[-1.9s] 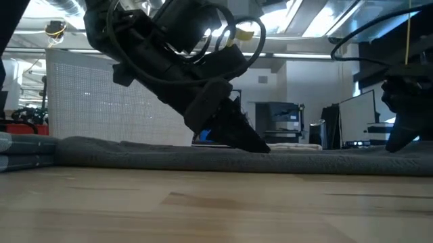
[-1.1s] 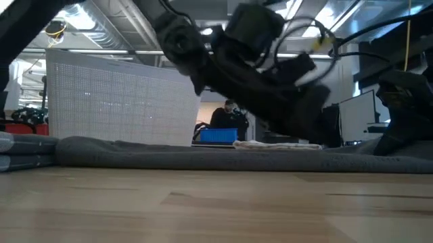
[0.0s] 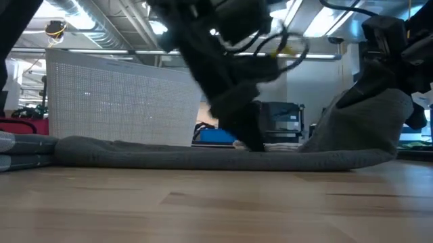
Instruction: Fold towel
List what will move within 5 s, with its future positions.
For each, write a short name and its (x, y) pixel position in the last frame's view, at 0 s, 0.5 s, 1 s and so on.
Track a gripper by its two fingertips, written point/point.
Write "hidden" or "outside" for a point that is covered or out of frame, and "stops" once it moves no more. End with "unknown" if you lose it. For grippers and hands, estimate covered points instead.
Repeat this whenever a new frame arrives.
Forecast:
dark gray towel: (259, 144) (273, 136) (277, 134) (281, 132) (270, 134) (259, 135) (246, 140) (237, 148) (232, 152) (230, 151) (220, 154)
robot's left gripper: (266, 142)/(270, 146) (286, 157)/(295, 161) (280, 112)/(288, 111) (229, 162)/(235, 166) (237, 151)/(242, 154) (153, 161)/(150, 166) (161, 164)/(160, 169) (159, 158)/(157, 162) (129, 97)/(124, 90) (169, 139)/(172, 142) (170, 127)/(165, 117)
robot's right gripper: (337, 108)/(338, 110) (311, 85)/(312, 87) (294, 78)/(295, 80) (285, 67)/(285, 69) (247, 80)/(248, 83) (236, 76)/(237, 79) (195, 88)/(197, 91) (191, 104)/(199, 115) (198, 99)/(210, 117) (293, 169)/(283, 160) (304, 100)/(292, 92)

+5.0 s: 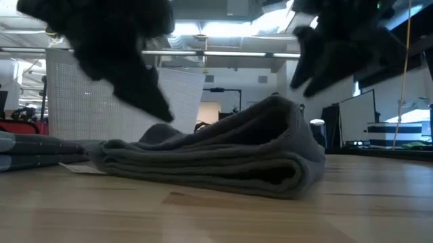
white checked towel: hidden hidden hidden hidden hidden hidden hidden (276, 122) (268, 88) (250, 41) (240, 42)
robot's left gripper: (170, 127)/(165, 117) (184, 113)/(185, 110) (183, 120)/(185, 118) (182, 123)/(185, 122) (181, 124)/(183, 123) (181, 124)/(183, 123) (181, 124)/(183, 123) (174, 128)/(175, 129) (156, 88)/(156, 85) (133, 65)/(131, 60) (129, 28)/(126, 19)
robot's right gripper: (304, 100)/(292, 92) (276, 101)/(280, 102) (281, 135)/(288, 138) (279, 145)/(285, 149) (284, 149)/(290, 154) (282, 152)/(283, 154) (282, 150)/(282, 150) (277, 102)/(277, 102) (275, 50)/(275, 50) outside outside

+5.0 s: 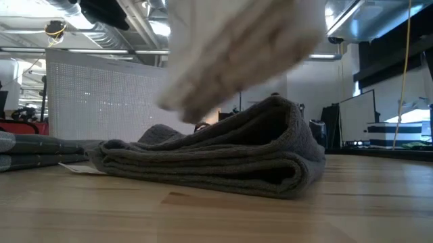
dark gray towel: (220, 154) (220, 158) (220, 158) (220, 158) (220, 158) (224, 158) (229, 158) (306, 158) (324, 159) stops
white checked towel: (240, 42) (258, 82) (259, 118) (258, 127) (258, 130) (263, 130) (262, 131) (327, 133) (342, 134) (341, 134) (338, 134)
robot's left gripper: (129, 28)/(126, 19) (129, 26)/(125, 17) (129, 27)/(126, 17) (131, 39)/(130, 29) (143, 95)/(140, 91) (150, 160)/(147, 166) (158, 160)/(157, 164) (203, 158)/(210, 154) (196, 122)/(201, 116) (227, 131)/(242, 120) (238, 140)/(254, 127)
robot's right gripper: outside (257, 11)/(257, 13) (276, 91)/(276, 91) (297, 107)/(295, 106) (362, 113)/(345, 109) (353, 166)/(345, 165) (346, 176)/(337, 172) (405, 142)/(388, 133) (358, 108)/(352, 106) (357, 130)/(361, 131) (349, 141)/(352, 145)

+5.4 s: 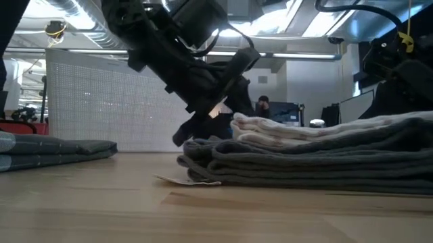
dark gray towel: (317, 159) (318, 159) (317, 160) (299, 164) (294, 165) (294, 165) (294, 165) (289, 165) (284, 165) (280, 165) (275, 165)
white checked towel: (336, 134) (337, 134) (329, 124) (315, 124) (313, 128) (313, 128) (313, 128) (310, 126) (304, 122) (295, 114) (285, 105)
robot's left gripper: (245, 146)/(261, 131) (259, 144)/(274, 128) (272, 105)/(273, 104) (262, 77)/(262, 76) (228, 133)/(242, 118) (219, 94)/(228, 79) (198, 131)/(202, 128) (195, 135)/(197, 133) stops
robot's right gripper: (343, 139)/(345, 142) (343, 138)/(344, 141) (343, 128)/(342, 132) (347, 121)/(345, 126) (347, 122)/(346, 126) (342, 121)/(347, 131) (344, 129)/(358, 151) (327, 125)/(342, 155) (323, 103)/(332, 130) (305, 123)/(315, 144) (296, 113)/(297, 116)

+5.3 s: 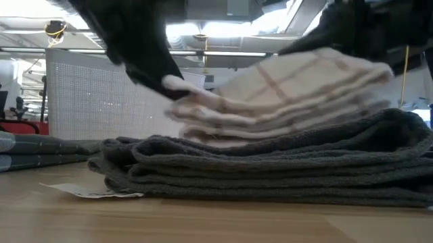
dark gray towel: (273, 165) (273, 165) (273, 165) (273, 165) (273, 165) (273, 165) (273, 165) (273, 165) (278, 166) (286, 166) (286, 166)
white checked towel: (279, 100) (253, 73) (233, 45) (223, 26) (218, 19) (213, 13) (241, 41) (275, 87) (263, 103) (259, 113) (260, 112)
robot's left gripper: (188, 104)/(189, 98) (126, 67)/(122, 53) (84, 18)/outside (81, 34)/(81, 12) (101, 9)/outside outside outside (126, 6)/outside (134, 25)/outside (151, 37)/(144, 9) (204, 80)/(205, 67)
robot's right gripper: (280, 61)/(281, 63) (256, 16)/(257, 19) outside outside outside outside outside (288, 23)/(288, 26) (287, 114)/(287, 114) (303, 128)/(304, 136) (370, 86)/(349, 110)

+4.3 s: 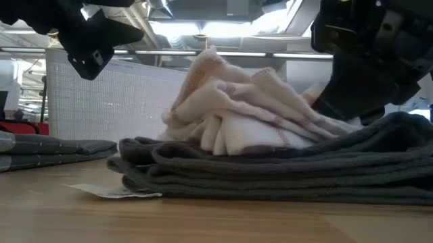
dark gray towel: (286, 166) (286, 166) (286, 166) (289, 169) (290, 169) (285, 167) (284, 167) (282, 167) (277, 169) (272, 172) (272, 172)
white checked towel: (259, 113) (260, 112) (260, 111) (260, 110) (259, 109) (256, 126) (257, 127) (256, 128) (237, 133) (229, 134) (229, 134)
robot's left gripper: (138, 29)/outside (183, 64)/(182, 44) (223, 114)/(224, 105) (218, 134)/(214, 123) (218, 127)/(217, 126) (210, 107)/(210, 107) (204, 133)/(206, 133) (225, 80)/(224, 67) (180, 157)/(168, 152) (76, 76)/(51, 55) outside
robot's right gripper: (300, 133)/(300, 135) (347, 86)/(333, 111) (362, 99)/(346, 111) (360, 143)/(349, 144) (350, 134)/(341, 137) (358, 135)/(346, 140) (356, 132)/(345, 139) (360, 84)/(343, 103) (308, 166)/(303, 159) (322, 86)/(309, 104) (365, 55)/(343, 89)

